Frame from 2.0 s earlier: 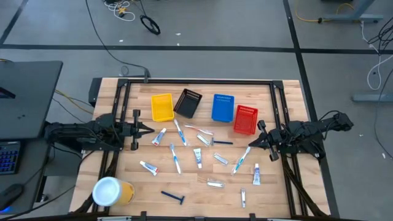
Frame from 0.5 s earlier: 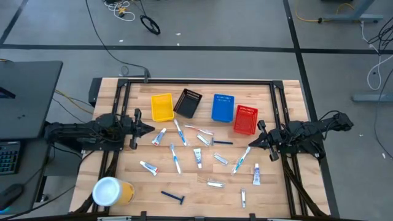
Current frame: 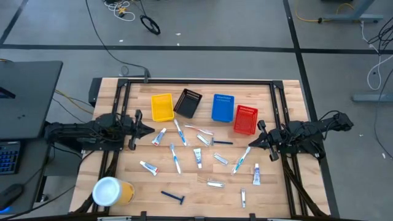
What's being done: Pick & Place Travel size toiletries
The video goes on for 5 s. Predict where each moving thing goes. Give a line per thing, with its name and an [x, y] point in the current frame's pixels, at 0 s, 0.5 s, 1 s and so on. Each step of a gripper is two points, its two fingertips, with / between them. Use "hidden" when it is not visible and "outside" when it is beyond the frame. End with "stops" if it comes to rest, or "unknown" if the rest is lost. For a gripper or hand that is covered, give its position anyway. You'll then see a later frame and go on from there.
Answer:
robot's left gripper: [155, 130]/[154, 131] [155, 133]/[155, 134] [160, 135]/[159, 138] [164, 143]/[163, 147] [172, 152]/[169, 156] [175, 174]/[173, 178] [172, 189]/[169, 195] [172, 192]/[169, 197] [172, 198]/[170, 203] [168, 194]/[166, 200] [167, 194]/[166, 200]
robot's right gripper: [249, 145]/[249, 145] [249, 145]/[249, 145] [252, 142]/[252, 142] [254, 119]/[254, 119] [245, 128]/[245, 126] [240, 132]/[240, 129] [237, 135]/[237, 132] stops

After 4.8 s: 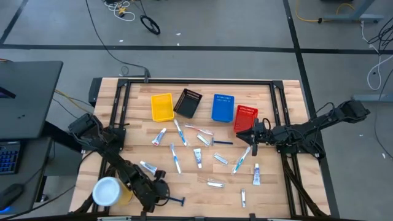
dark blue razor: [173, 199] [173, 199] [174, 198] [173, 178] [172, 158] [171, 139] [169, 124] [162, 111] [160, 109] stops
robot's left gripper: [167, 194]/[166, 200] [169, 195]/[167, 201] [169, 194]/[169, 197] [172, 189]/[171, 192] [174, 169]/[174, 172] [171, 137]/[172, 139] [168, 122]/[169, 124] [159, 107]/[160, 109] [161, 103]/[163, 105] [161, 107]/[165, 109] [169, 114]/[172, 118]

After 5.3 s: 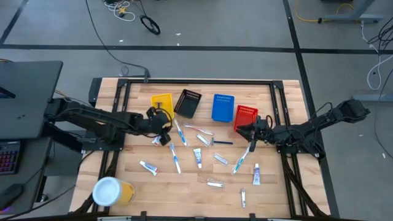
light blue and white toothbrush: [176, 158] [176, 158] [176, 158] [176, 158] [176, 158] [177, 158] [177, 158] [178, 155] [178, 146] [178, 137] [185, 109]
robot's left gripper: [170, 122]/[173, 127] [167, 135]/[169, 139] [162, 135]/[164, 140] [164, 137]/[168, 143] [171, 149]/[169, 157] [175, 149]/[173, 156] [180, 155]/[175, 160] [178, 154]/[176, 157] [178, 154]/[178, 154] [185, 136]/[185, 136] [184, 107]/[184, 107]
robot's right gripper: [236, 130]/[236, 127] [225, 135]/[226, 131] [216, 138]/[218, 134] [207, 143]/[208, 137] [201, 143]/[203, 137] stops

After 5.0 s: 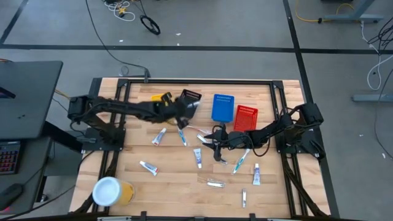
light blue and white toothbrush: [185, 109] [192, 99] [190, 101] stops
wrapped blue and white toothbrush: [180, 133] [180, 133] [180, 133] [180, 133] [180, 133] [180, 133] [180, 133] [180, 132] [182, 132] [186, 129] [191, 118]
robot's left gripper: [184, 107]/[184, 107] [191, 99]/[191, 99] [188, 101]/[188, 101] [187, 100]/[189, 102] [186, 126]/[186, 130] [181, 128]/[177, 134] [181, 125]/[177, 133] [181, 126]/[178, 132] [180, 131]/[178, 134] [182, 134]/[182, 135] [188, 114]/[189, 115]

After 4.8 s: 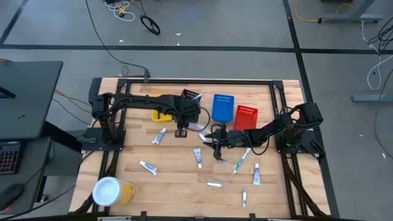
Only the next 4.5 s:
wrapped blue and white toothbrush: [190, 124] [191, 110] [192, 96] [190, 100] [191, 102] stops
robot's left gripper: [187, 124]/[187, 124] [192, 104]/[192, 105] [191, 94]/[191, 95] [189, 101]/[190, 102] [188, 102]/[190, 105] [182, 96]/[184, 99] [163, 99]/[165, 103] [164, 113]/[166, 116] stops
robot's right gripper: [203, 143]/[204, 137] [203, 143]/[205, 137] [203, 140]/[205, 133] [203, 139]/[205, 133] [203, 139]/[205, 133] [214, 136]/[216, 130] [219, 138]/[220, 132] [209, 146]/[209, 140] [227, 165]/[230, 160] [251, 174]/[258, 171]

